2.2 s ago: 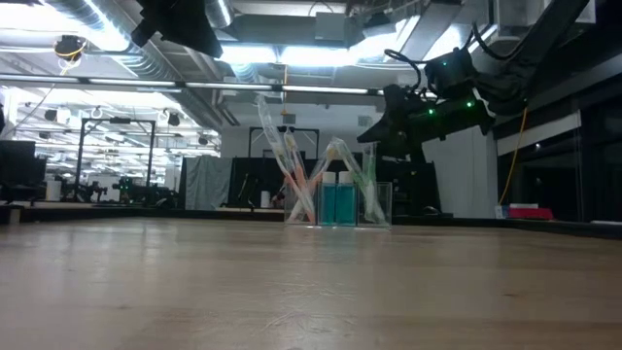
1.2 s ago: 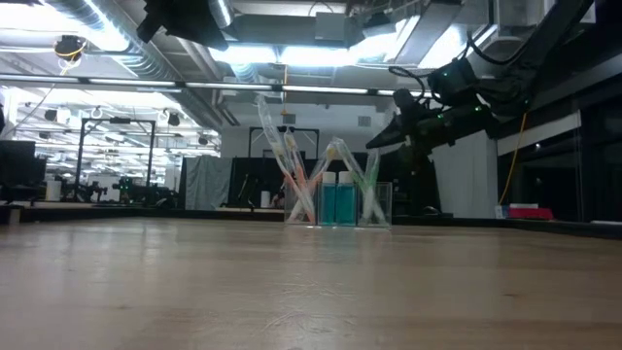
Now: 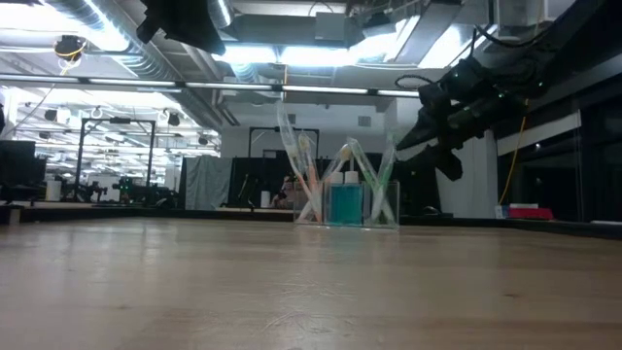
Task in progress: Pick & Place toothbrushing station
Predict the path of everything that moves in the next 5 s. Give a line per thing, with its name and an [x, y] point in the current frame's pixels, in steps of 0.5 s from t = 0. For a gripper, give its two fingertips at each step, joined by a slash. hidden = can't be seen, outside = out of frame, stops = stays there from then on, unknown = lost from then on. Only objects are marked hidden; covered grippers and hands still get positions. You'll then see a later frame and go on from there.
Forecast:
clear toothbrush organizer: [347, 204] [347, 204] [347, 204] [341, 204] [325, 204] [314, 204] stops
wrapped green toothbrush: [384, 179] [384, 179] [384, 179] [378, 179] [363, 179] [352, 179] stops
robot's left gripper: [225, 55]/[225, 55] [224, 56]/[224, 55] [223, 59]/[223, 59] [223, 62]/[223, 61] [223, 61]/[224, 61] [223, 61]/[223, 61] [199, 80]/[199, 80] [197, 70]/[197, 70] stops
robot's right gripper: [394, 150]/[400, 166] [406, 178]/[415, 189] [410, 184]/[411, 185] [401, 198]/[401, 198] [370, 193]/[370, 193] [380, 192]/[380, 192] [423, 143]/[423, 144] [549, 119]/[555, 138] outside outside outside

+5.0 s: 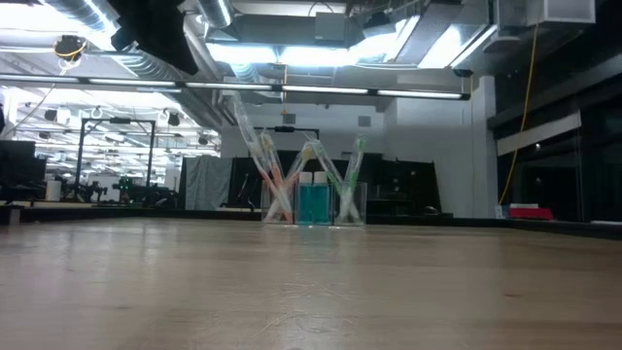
wrapped green toothbrush: hidden hidden [616, 227] [519, 192] [367, 134] [362, 128] [339, 126] [348, 135] [356, 156] [355, 165] [351, 168]
robot's right gripper: outside outside outside [480, 160]/[480, 161] [370, 110]/[370, 110] [365, 100]/[365, 100] [333, 110]/[333, 110] [349, 108]/[349, 108] [358, 131]/[358, 131] [357, 148]/[357, 148] [354, 155]/[354, 155]

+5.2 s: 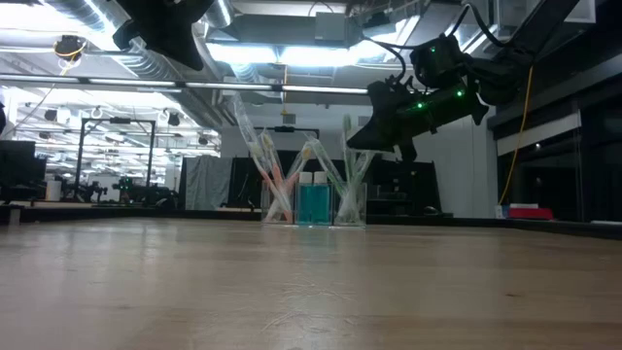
wrapped green toothbrush: [350, 169] [346, 171] [342, 172] [337, 174] stops
robot's left gripper: [202, 70]/[202, 70] [201, 70]/[202, 70] [201, 70]/[202, 70] [201, 70]/[201, 70] [201, 70]/[201, 70] [200, 76]/[200, 76] [240, 106]/[241, 106] [261, 86]/[261, 86] [221, 86]/[221, 86] [192, 104]/[192, 104] [176, 123]/[176, 123]
robot's right gripper: [348, 145]/[349, 146] [346, 142]/[352, 149] [338, 126]/[344, 132] [342, 142]/[348, 147] [344, 120]/[349, 126] [367, 107]/[371, 115] [373, 78]/[374, 85] [410, 59]/[410, 68] [447, 34]/[445, 44] [464, 29]/[463, 39] [478, 10]/[478, 19]

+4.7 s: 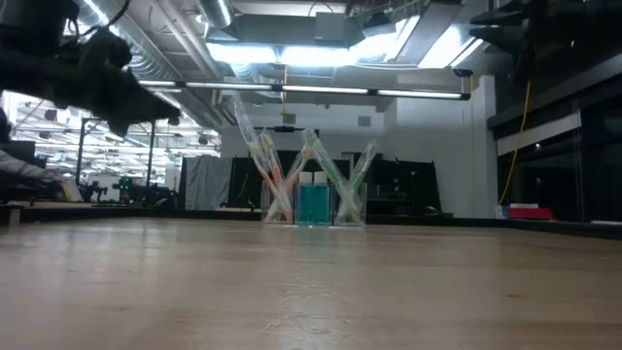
robot's left gripper: [182, 111]/[182, 111] [176, 137]/[176, 137] stops
robot's right gripper: [469, 23]/[468, 32] [479, 9]/[478, 19] [464, 28]/[463, 37] [474, 40]/[471, 49] [491, 53]/[485, 62] [498, 79]/[492, 88] [494, 83]/[488, 89] stops

